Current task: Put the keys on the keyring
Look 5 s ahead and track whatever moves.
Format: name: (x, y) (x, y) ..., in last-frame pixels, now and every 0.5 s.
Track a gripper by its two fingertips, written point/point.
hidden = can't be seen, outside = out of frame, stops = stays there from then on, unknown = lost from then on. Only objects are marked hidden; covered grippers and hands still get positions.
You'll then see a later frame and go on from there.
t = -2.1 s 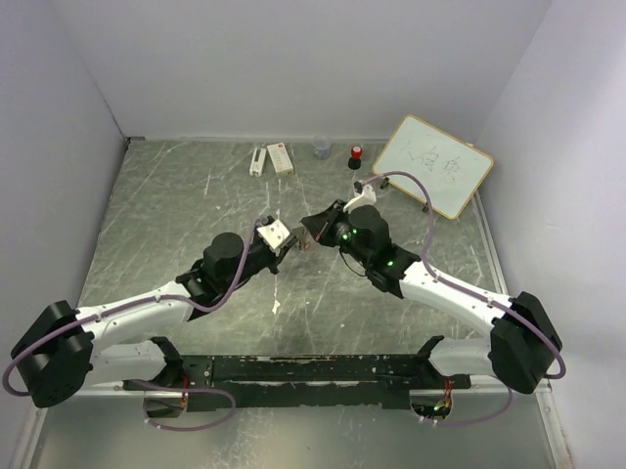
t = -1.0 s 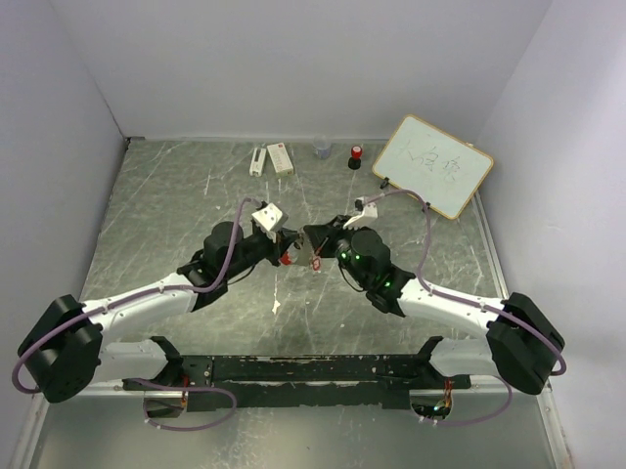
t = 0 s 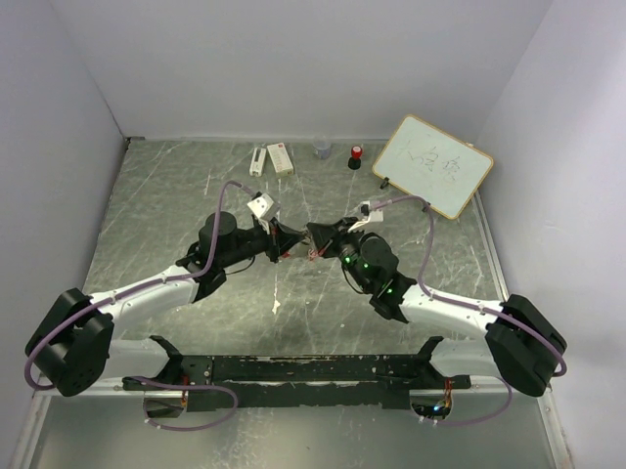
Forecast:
key with red tag: (313, 254) (315, 255) (300, 268) (295, 273) (293, 273) (294, 276) (295, 277) stops
key with black tag: (304, 239) (301, 239) (294, 241) (290, 243) stops
robot's right gripper: (309, 223)/(310, 223) (311, 223)/(312, 223) (315, 222)/(317, 222) (315, 219)/(316, 219) (305, 221)/(309, 220) (310, 237)/(317, 232) (304, 244)/(308, 237) (301, 244)/(305, 238) (303, 242)/(306, 236) (300, 248)/(301, 244) (300, 246)/(301, 244)

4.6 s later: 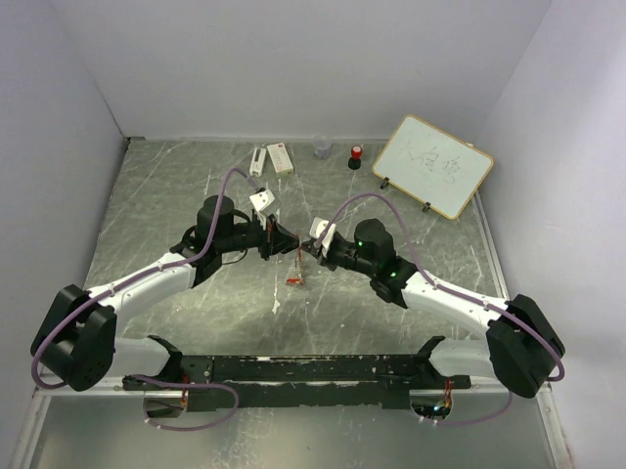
robot's right gripper: (300, 247)/(301, 244) (301, 245)/(301, 244) (311, 239)/(312, 237) (308, 246)/(312, 238) (301, 251)/(303, 244) (299, 246)/(300, 245) (306, 239)/(307, 238) (307, 243)/(311, 234) (303, 250)/(306, 241) (300, 246)/(301, 241) (303, 243)/(304, 242)

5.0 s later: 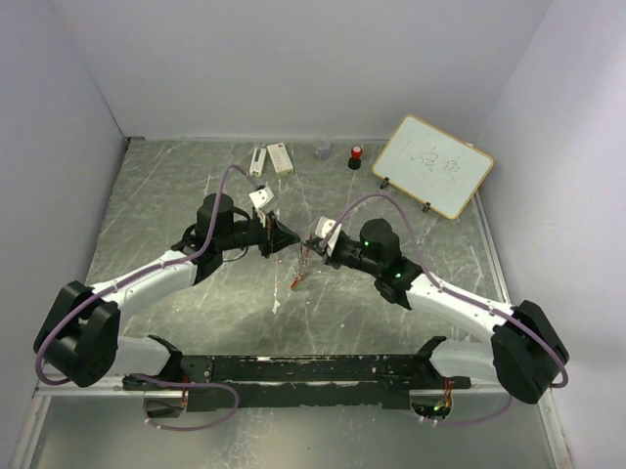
metal keyring holder with red handle: (305, 255) (308, 254) (311, 253) (306, 249) (305, 253) (286, 254) (279, 253) stops
key with red tag: (295, 282) (302, 279) (305, 279) (300, 277) (301, 283) (279, 279) (272, 278) stops
key with black tag: (302, 245) (303, 245) (303, 244) (294, 243) (288, 244) hidden (262, 233) (262, 234) hidden hidden hidden
robot's left gripper: (299, 238)/(299, 238) (301, 237)/(301, 237) (304, 237)/(304, 237) (304, 232)/(304, 232) (301, 234)/(301, 234) (301, 228)/(301, 228) (279, 217)/(280, 217) (226, 211)/(247, 211) (218, 214)/(239, 212) (214, 214)/(235, 212) (213, 216)/(234, 214)
robot's right gripper: (304, 243)/(305, 241) (307, 240)/(308, 238) (306, 237)/(306, 236) (297, 229)/(298, 227) (303, 232)/(308, 225) (323, 220)/(330, 213) (295, 217)/(306, 208) (262, 231)/(272, 225) (256, 232)/(269, 228) (252, 231)/(265, 227) (250, 240)/(263, 234)

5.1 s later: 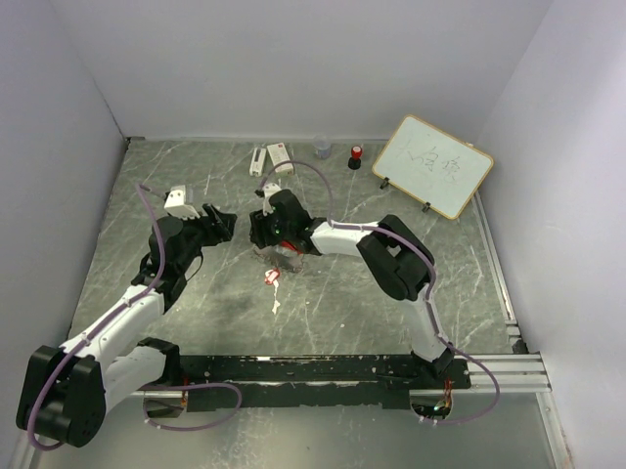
metal keyring holder with red handle: (280, 254) (282, 253) (281, 254) (281, 255) (287, 259) (294, 264) (296, 265) (294, 264) (294, 263) (296, 265) (298, 269)
robot's left gripper: (213, 217)/(233, 214) (212, 217)/(233, 215) (212, 217)/(233, 214) (212, 217)/(232, 215) (213, 218)/(233, 216) (214, 221)/(234, 219) (221, 227)/(239, 225) (223, 228)/(241, 226) (220, 223)/(239, 221) (212, 220)/(231, 217) (211, 218)/(230, 216)
robot's right gripper: (251, 239)/(264, 233) (249, 238)/(259, 232) (249, 240)/(258, 234) (250, 243)/(258, 238) (256, 249)/(269, 241) (272, 248)/(286, 240) (267, 243)/(279, 236) (257, 240)/(270, 232) (254, 245)/(267, 235) (253, 243)/(260, 238) (261, 245)/(266, 241)

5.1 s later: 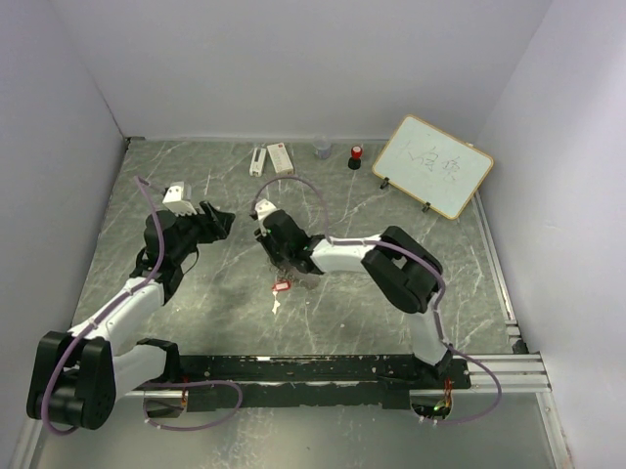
metal keyring holder with red handle: (299, 270) (296, 266) (298, 267) (300, 268) (300, 267) (300, 266) (302, 268) (297, 261) (290, 254) (284, 248) (284, 247)
key with red tag: (281, 287) (285, 292) (285, 292) (285, 292) (286, 292) (286, 292) (286, 292) (288, 286) (281, 275) (271, 262) (271, 262)
key with black tag: hidden hidden (264, 257) (263, 259) (263, 259) (264, 259) (267, 254) (280, 241) hidden hidden hidden
robot's left gripper: (214, 215)/(232, 214) (236, 223)/(250, 225) (250, 233)/(259, 234) (236, 223)/(247, 223) (229, 224)/(241, 223) (227, 226)/(239, 225) (228, 227)/(239, 226) (236, 221)/(246, 223) (239, 210)/(247, 217) (250, 209)/(255, 216) (273, 218)/(278, 233)
robot's right gripper: (266, 247)/(271, 243) (263, 237)/(268, 233) (265, 240)/(271, 234) (262, 250)/(273, 240) (261, 256)/(269, 248) (264, 254)/(270, 248) (273, 245)/(274, 244) (275, 231)/(276, 230) (281, 225)/(281, 224) (287, 224)/(288, 223) (288, 234)/(289, 233)

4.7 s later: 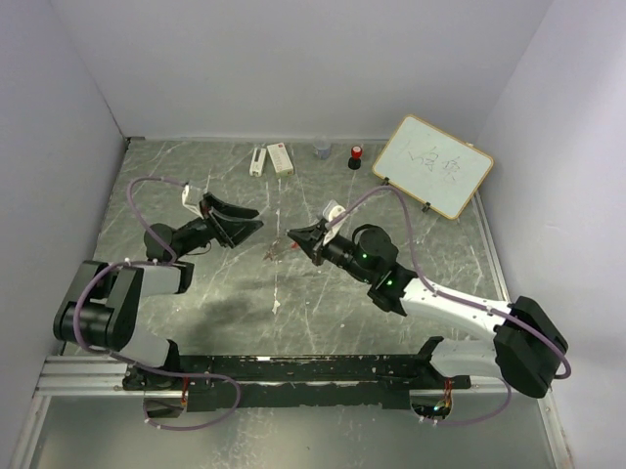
metal keyring holder with red handle: (282, 245) (286, 248) (296, 245) (301, 243) (300, 240) (297, 240) (296, 243) (298, 243) (298, 244) (302, 246) (299, 250)
key with red tag: (269, 256) (272, 268) (301, 282) (297, 273) (298, 267) (296, 268) (289, 273) (292, 274) (295, 276) (304, 274) (292, 274)
robot's left gripper: (259, 213)/(263, 223) (273, 221)/(279, 236) (277, 227)/(283, 242) (279, 228)/(285, 243) (281, 230)/(287, 244) (287, 232)/(292, 246) (287, 232)/(293, 246) (286, 231)/(292, 245) (286, 229)/(292, 243) (295, 230)/(300, 245) (299, 237)/(300, 238)
robot's right gripper: (288, 231)/(289, 230) (288, 232)/(289, 230) (292, 226)/(293, 224) (297, 223)/(298, 222) (297, 224)/(298, 222) (298, 224)/(298, 222) (299, 223)/(299, 222) (300, 225)/(301, 223) (299, 228)/(299, 227) stops

